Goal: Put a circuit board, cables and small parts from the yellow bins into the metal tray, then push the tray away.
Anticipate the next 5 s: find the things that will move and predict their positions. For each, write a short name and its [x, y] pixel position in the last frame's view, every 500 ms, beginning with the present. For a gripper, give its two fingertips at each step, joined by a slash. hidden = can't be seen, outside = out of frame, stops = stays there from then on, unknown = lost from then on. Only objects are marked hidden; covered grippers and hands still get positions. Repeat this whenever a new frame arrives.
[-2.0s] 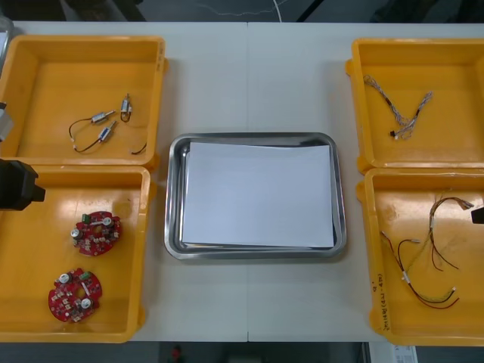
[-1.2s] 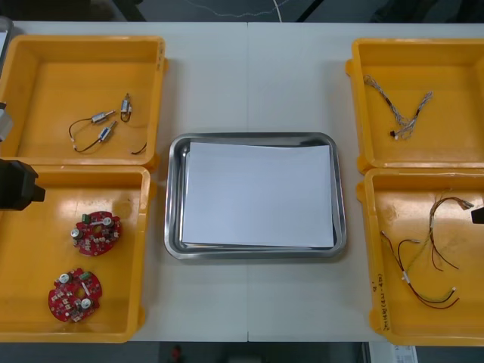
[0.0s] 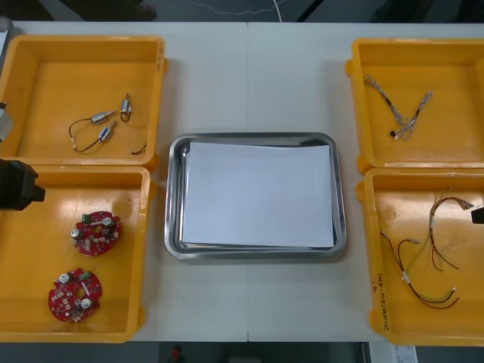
robot's left gripper: [40, 197]/[9, 197] [40, 197]/[9, 197] [40, 197]/[9, 197] [40, 197]/[9, 197] [40, 197]/[9, 197] [45, 207]/[15, 206] [24, 247]/outside [29, 258]/[7, 243] [51, 270]/[34, 250] [60, 281]/[45, 260] [73, 290]/[58, 270]
robot's right gripper: [472, 218]/outside [472, 218]/outside [472, 218]/outside [472, 218]/outside [472, 218]/outside [474, 222]/outside [460, 229]/outside [448, 232]/[476, 237] [438, 225]/[463, 230] [426, 222]/[450, 227] [422, 228]/[446, 234]

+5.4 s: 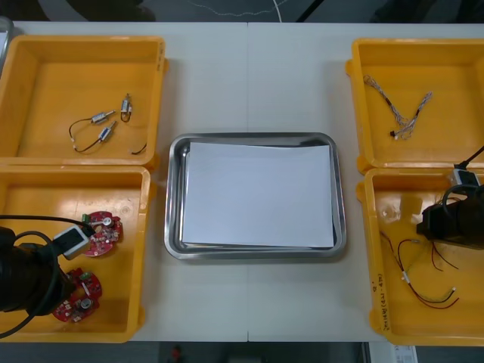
red round circuit board: [75, 295] [76, 295] [77, 295] [78, 295] [66, 290] [48, 270] [68, 240] [111, 230] [157, 224] [191, 221] [201, 223]
red, black and yellow cable: [440, 230] [443, 230] [446, 231] [448, 231] [472, 227] [479, 214] [482, 203] [482, 197] [480, 201] stops
robot's left gripper: [71, 288]/[57, 269] [77, 285]/[63, 266] [76, 288]/[62, 269] [71, 282]/[67, 276] [57, 277]/[52, 271] [37, 258]/[32, 252] [59, 225]/[53, 219] [102, 216]/[97, 209] [150, 213]/[144, 207] [184, 205]/[179, 199] [196, 214]/[191, 209]
robot's right gripper: [418, 231]/[442, 235] [417, 228]/[440, 232] [428, 230]/[429, 230] [443, 233]/[444, 233] [474, 225]/[475, 225] [479, 210]/[479, 210] outside outside [482, 205]/[482, 205] stops

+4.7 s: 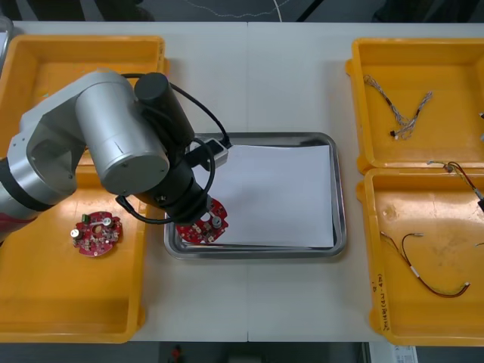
red, black and yellow cable: [479, 202] [479, 202] [479, 202] [471, 200] [448, 196] [426, 192] [374, 189] [320, 194] hidden hidden hidden
robot's left gripper: [194, 209]/[189, 204] [194, 213]/[189, 208] [200, 217]/[185, 203] [201, 218]/[185, 202] [183, 202]/[164, 186] [161, 164]/[138, 151] [123, 138]/[98, 129] [94, 141]/[70, 132] [94, 125]/[70, 120] [92, 106]/[69, 101] [93, 101]/[71, 96]
robot's right gripper: [481, 206]/[481, 205] [482, 205]/[482, 205] [482, 205]/[482, 205] [482, 205]/[482, 205] [479, 205]/[480, 205] [439, 193]/[439, 193] [374, 191]/[374, 190] [315, 192]/[315, 192] [297, 189]/[297, 188] [283, 206]/[283, 206] [286, 212]/[286, 211]

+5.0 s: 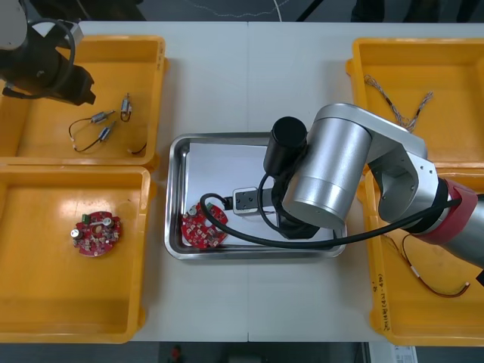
small silver solenoid with wire: [92, 123] [92, 123] [92, 123] [93, 124] [95, 125] [96, 125] [98, 123] [100, 120] stops
robot's left gripper: [93, 101]/[71, 96] [103, 110]/[82, 104] [108, 121]/[88, 115] [110, 117]/[90, 111] [100, 113]/[100, 113] [100, 113]/[100, 113] [94, 100]/[94, 100] [92, 98]/[92, 98] [102, 100]/[80, 95] [103, 104]/[81, 98] [105, 105]/[84, 99]
robot's right gripper: [286, 212]/[286, 211] [287, 224]/[285, 199] [295, 223]/[295, 197] [316, 175]/[324, 148] [383, 121]/[403, 98] [428, 117]/[454, 99] [443, 130]/[471, 119] [443, 119]/[471, 119] [448, 99]/[475, 105] [435, 88]/[456, 100] [421, 107]/[438, 122]

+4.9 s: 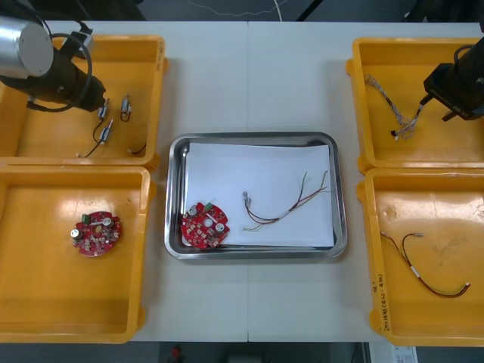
small silver solenoid with wire: [101, 118] [101, 118] [98, 118] [94, 117] [86, 115] [60, 106] [51, 100] [50, 97] [51, 87] [56, 82] [60, 92]
small silver solenoid with wire: [101, 139] [101, 139] [100, 137] [98, 134] [94, 132] [80, 133] [75, 132] [75, 129] [78, 126] [86, 128] [99, 135]
grey twisted cable bundle: [414, 118] [414, 118] [416, 119] [417, 120] [423, 118] [441, 104] [455, 94] [464, 85] [468, 74] [468, 68] [467, 68]
robot's left gripper: [103, 104]/[82, 98] [111, 112]/[91, 105] [115, 114]/[95, 107] [109, 112]/[103, 110] [99, 106]/[92, 104] [69, 97]/[61, 94] [64, 88]/[56, 85] [63, 90]/[55, 87] [62, 79]/[54, 76] [65, 67]/[56, 64] [71, 81]/[63, 78]
robot's right gripper: [421, 106]/[440, 120] [414, 112]/[430, 127] [403, 120]/[417, 136] [404, 128]/[412, 137] [413, 131]/[413, 131] [432, 110]/[432, 110] [447, 105]/[448, 105] [457, 95]/[458, 95] [463, 90]/[464, 90] [465, 79]/[465, 79] [463, 80]/[464, 80]

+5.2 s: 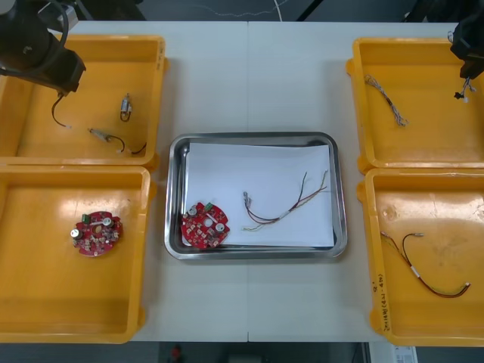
small silver solenoid with wire: [62, 97] [60, 99] [72, 94] [114, 102] [159, 131] [185, 154] [196, 169] [199, 174] stops
grey twisted cable bundle: [467, 68] [469, 69] [469, 69] [469, 69] [470, 56] [463, 56] [459, 61] [457, 65] [453, 68] [447, 63] [439, 54]
robot's left gripper: [75, 89]/[67, 87] [74, 92]/[67, 90] [84, 84]/[76, 81] [126, 93]/[117, 91] [178, 123]/[170, 120] [202, 148]/[195, 145] [206, 164]/[199, 161] [212, 173]/[191, 165] [206, 158]/[184, 152] [176, 129]/[151, 127] [142, 117]/[118, 120]
robot's right gripper: [463, 80]/[464, 80] [466, 80]/[466, 80] [467, 80]/[468, 80] [466, 80]/[467, 80] [471, 63]/[472, 63] [456, 66]/[457, 66] [458, 70]/[458, 70] [454, 78]/[455, 78] [451, 79]/[451, 79] [449, 80]/[450, 80] [414, 73]/[414, 73]

